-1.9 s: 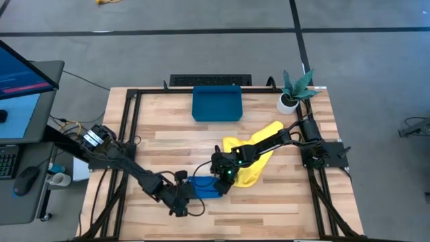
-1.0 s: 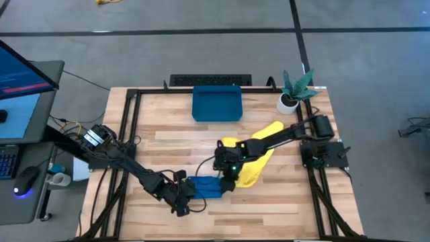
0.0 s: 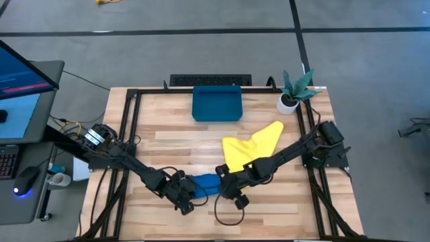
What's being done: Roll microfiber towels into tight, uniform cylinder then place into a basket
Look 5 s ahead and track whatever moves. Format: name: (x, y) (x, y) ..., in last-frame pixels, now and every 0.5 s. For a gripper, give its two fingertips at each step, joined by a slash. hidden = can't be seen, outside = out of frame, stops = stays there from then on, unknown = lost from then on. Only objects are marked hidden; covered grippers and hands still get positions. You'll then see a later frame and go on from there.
blue microfiber towel: (205, 186) (205, 186) (205, 186) (205, 185) (205, 184) (205, 183) (205, 183) (206, 184) (209, 189) (210, 193) (210, 193)
robot's left gripper: (193, 193)/(194, 195) (193, 193)/(194, 195) (193, 193)/(194, 195) (193, 193)/(194, 194) (196, 191)/(196, 193) (196, 192)/(196, 197) (195, 186)/(194, 196) (195, 184)/(195, 193) (196, 201)/(196, 202) stops
robot's right gripper: (222, 196)/(218, 189) (221, 197)/(216, 188) (220, 195)/(217, 189) (219, 193)/(219, 192) (220, 187)/(220, 186) (220, 186)/(220, 185) (219, 186)/(219, 186) (220, 187)/(220, 186) (226, 196)/(226, 196) (226, 200)/(227, 199) (232, 200)/(232, 195)

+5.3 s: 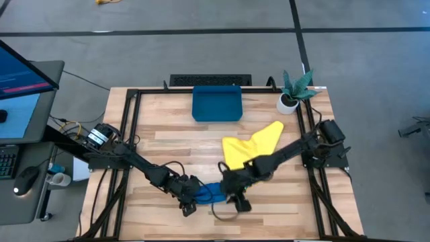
blue microfiber towel: (210, 193) (210, 193) (209, 192) (208, 192) (207, 192) (207, 192) (207, 192) (207, 191) (206, 189) (206, 187) (206, 184)
robot's left gripper: (195, 201)/(195, 202) (195, 201)/(196, 202) (195, 200)/(196, 202) (195, 200)/(196, 203) (193, 201)/(193, 207) (192, 198)/(192, 203) (198, 200)/(198, 206) (196, 197)/(197, 202) (190, 194)/(192, 199) stops
robot's right gripper: (226, 204)/(224, 198) (221, 204)/(219, 200) (217, 199)/(217, 196) (217, 196)/(216, 193) (217, 194)/(216, 191) (217, 194)/(216, 191) (216, 194)/(216, 191) (216, 194)/(215, 191) (216, 196)/(215, 192) (219, 192)/(218, 185) (223, 201)/(219, 194)

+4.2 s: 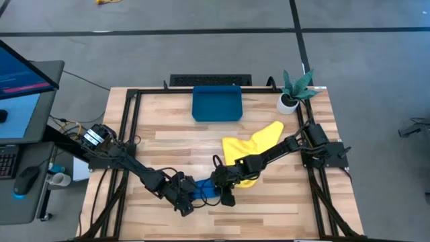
blue microfiber towel: (206, 189) (206, 186) (206, 183) (206, 182) (206, 181) (206, 180) (207, 176) (207, 176) (207, 176) (207, 179) (208, 191)
robot's left gripper: (190, 194)/(192, 199) (190, 193)/(192, 198) (193, 189)/(195, 193) (194, 186)/(196, 191) (194, 186)/(196, 191) (195, 187)/(196, 192) (200, 198)/(198, 205) (197, 189)/(196, 196) (198, 180)/(198, 189) (196, 181)/(196, 186) (196, 199)/(196, 199)
robot's right gripper: (215, 196)/(214, 190) (222, 195)/(220, 187) (220, 199)/(216, 191) (221, 193)/(215, 184) (219, 190)/(214, 182) (218, 186)/(215, 178) (217, 181)/(216, 176) (217, 181)/(216, 176) (217, 181)/(216, 176) (218, 183)/(217, 179) (226, 200)/(224, 196)

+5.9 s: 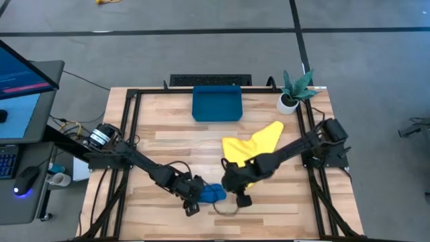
blue microfiber towel: (210, 194) (211, 192) (212, 191) (211, 190) (211, 188) (210, 187) (209, 186) (207, 185) (206, 184) (208, 182) (209, 180)
robot's left gripper: (198, 199)/(198, 200) (201, 197)/(201, 198) (201, 197)/(201, 198) (201, 197)/(201, 198) (200, 199)/(200, 199) (197, 195)/(197, 196) (193, 192)/(193, 197) (190, 191)/(190, 196) (197, 194)/(196, 199) (197, 183)/(197, 187) (195, 175)/(195, 179)
robot's right gripper: (228, 192)/(228, 192) (223, 199)/(220, 193) (223, 200)/(218, 192) (221, 191)/(220, 190) (219, 186)/(219, 186) stops

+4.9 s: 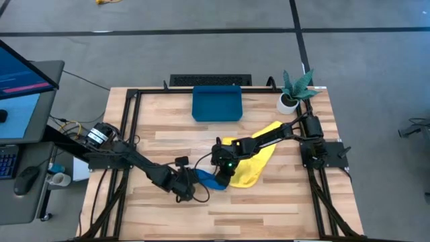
robot's left gripper: (194, 174)/(194, 179) (191, 184)/(191, 188) (201, 183)/(200, 186) (199, 179)/(199, 180) (196, 179)/(196, 181) (196, 179)/(196, 181) (196, 178)/(196, 180) (196, 178)/(197, 179) (196, 178)/(197, 179) (197, 177)/(197, 179) (200, 181)/(200, 182)
robot's right gripper: (219, 185)/(219, 185) (220, 185)/(220, 185) (220, 185)/(220, 185) (220, 185)/(220, 185) (220, 186)/(220, 184) (220, 184)/(222, 180) (222, 180)/(221, 173) (218, 188)/(215, 181) (215, 182)/(213, 175) (216, 180)/(216, 179) (218, 181)/(218, 180)

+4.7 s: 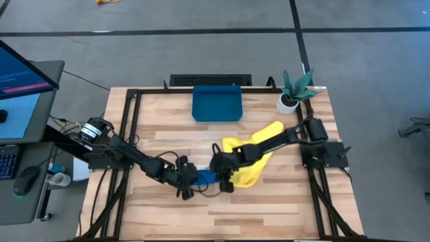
robot's left gripper: (198, 178)/(198, 180) (201, 182)/(201, 184) (203, 179)/(203, 181) (205, 174)/(203, 182) (205, 169)/(204, 177) (203, 179)/(203, 180) (202, 184)/(202, 185) stops
robot's right gripper: (216, 181)/(216, 180) (218, 178)/(218, 177) (218, 178)/(218, 177) (217, 177)/(217, 177) (217, 177)/(217, 177) (219, 182)/(219, 179) (222, 184)/(221, 178) (226, 189)/(223, 182) (219, 197)/(217, 190) (218, 193)/(216, 186) (217, 186)/(216, 179)

